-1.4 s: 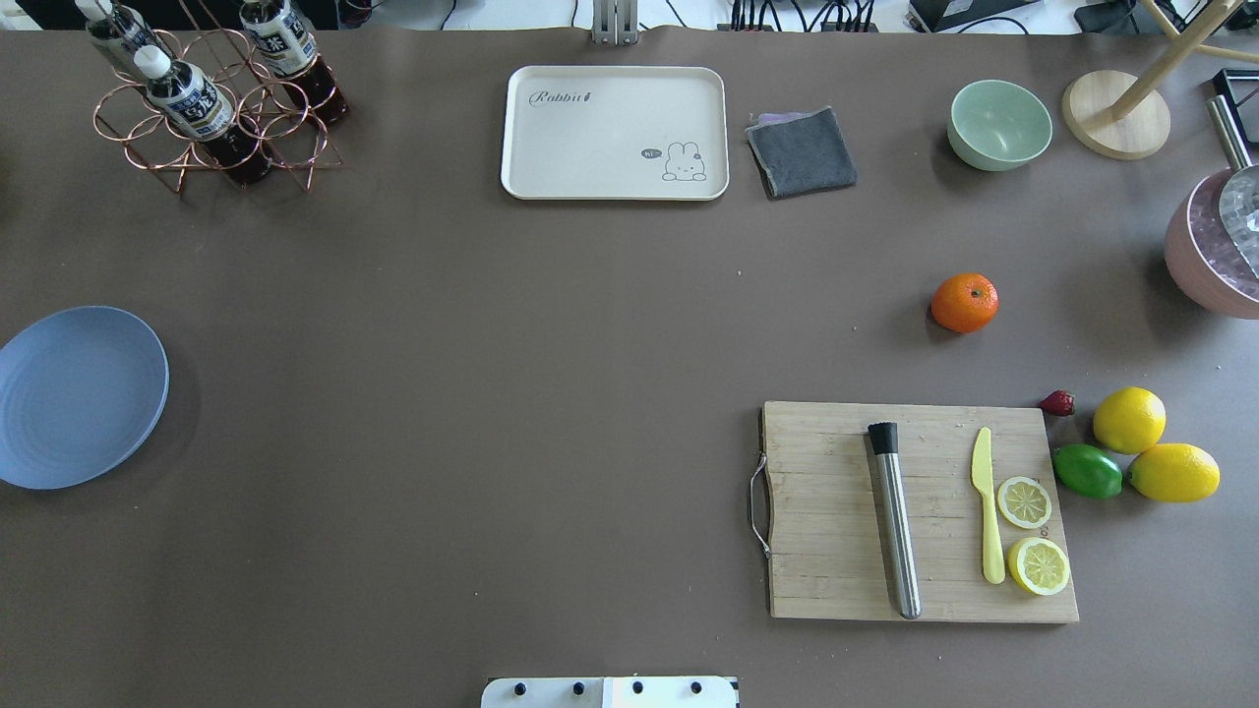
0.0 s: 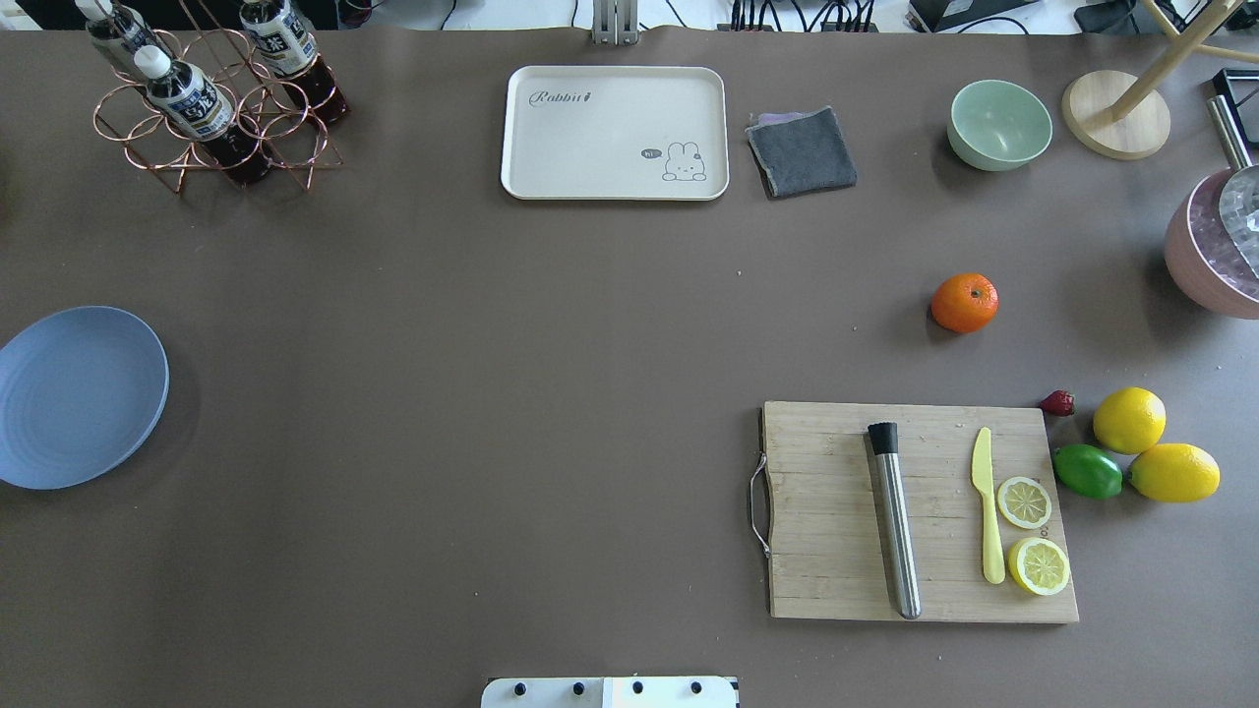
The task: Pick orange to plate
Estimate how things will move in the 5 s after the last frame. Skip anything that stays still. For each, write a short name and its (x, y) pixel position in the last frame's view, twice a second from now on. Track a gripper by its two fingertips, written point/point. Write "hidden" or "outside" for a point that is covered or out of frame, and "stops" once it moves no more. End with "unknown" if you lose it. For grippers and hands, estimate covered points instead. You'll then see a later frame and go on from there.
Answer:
blue plate: (75, 397) (75, 397) (75, 397) (75, 397) (75, 397) (75, 397) (75, 397) (78, 397) (98, 374) (178, 289) (449, 295)
robot's left gripper: outside outside outside outside outside outside outside/(4, 391) outside/(9, 392) (13, 364)/(17, 365) (81, 280)/(84, 279) (358, 302)/(361, 301)

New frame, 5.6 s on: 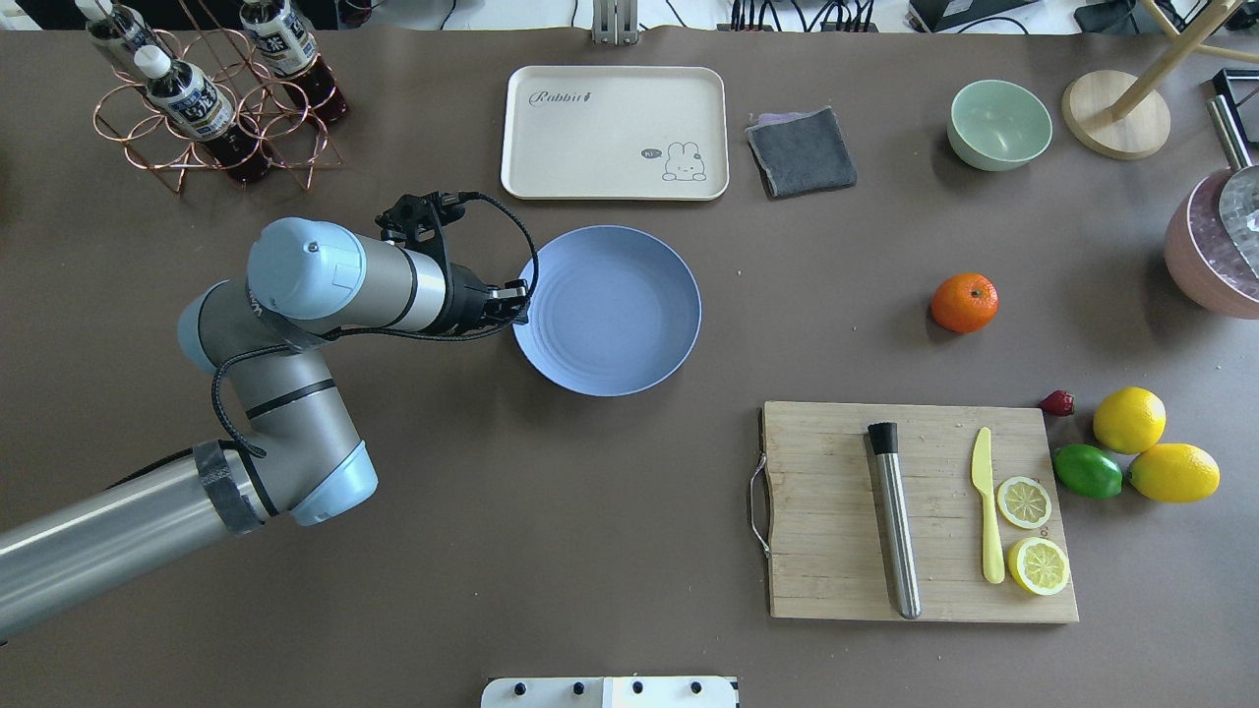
orange: (964, 303) (964, 303) (964, 303) (964, 303) (964, 303) (964, 303) (964, 303) (964, 303) (960, 303) (924, 294) (826, 280)
robot's left gripper: (512, 318)/(515, 317) (517, 324)/(522, 323) (418, 301)/(474, 287) (128, 241)/(187, 241) outside outside outside outside stops
robot's right gripper: outside outside (1229, 261)/outside (1086, 242)/(1160, 244) (965, 249)/(1039, 251) (940, 277)/(1011, 276) (931, 296)/(1001, 293) (927, 306)/(995, 302) (921, 310)/(989, 306) (903, 299)/(959, 301) (787, 275)/(844, 289)

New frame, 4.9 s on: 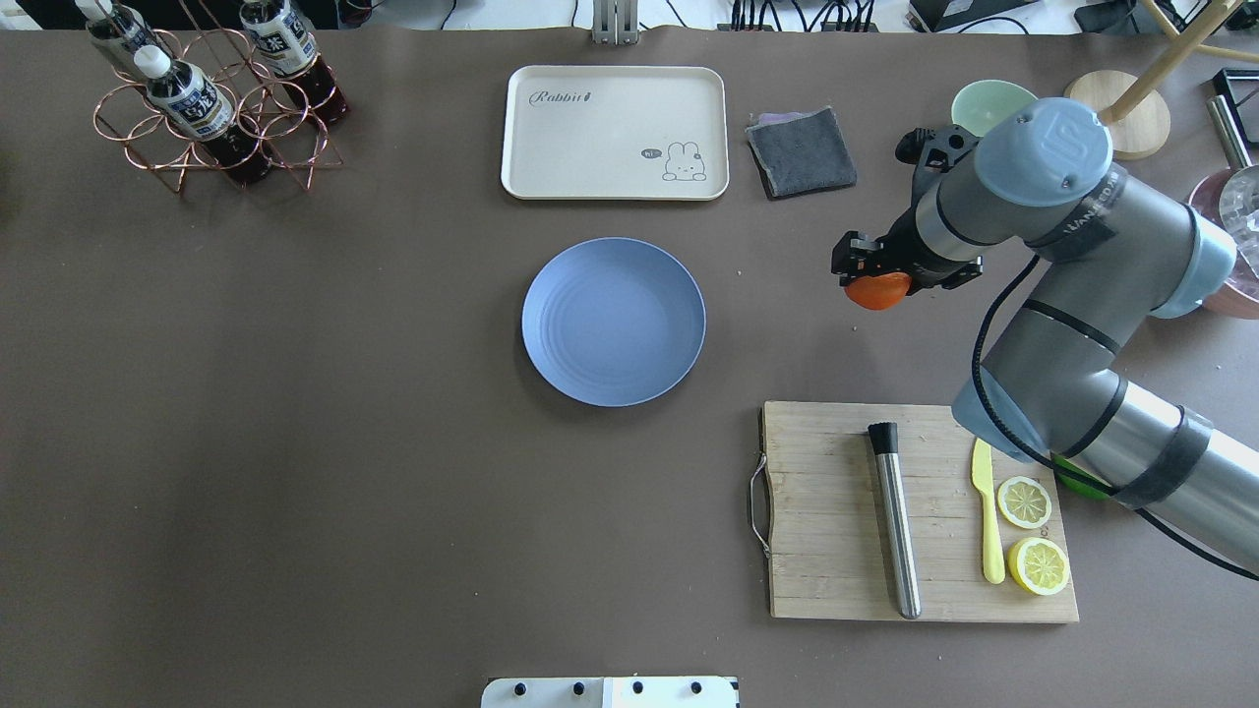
orange: (877, 279) (712, 286) (629, 319) (609, 320) stops
robot's right gripper: (837, 279)/(895, 287) (675, 272)/(728, 296) (606, 307)/(657, 333) (582, 315)/(633, 340) (585, 305)/(646, 332) (682, 229)/(752, 251) (1028, 194)/(1105, 195) outside outside outside outside

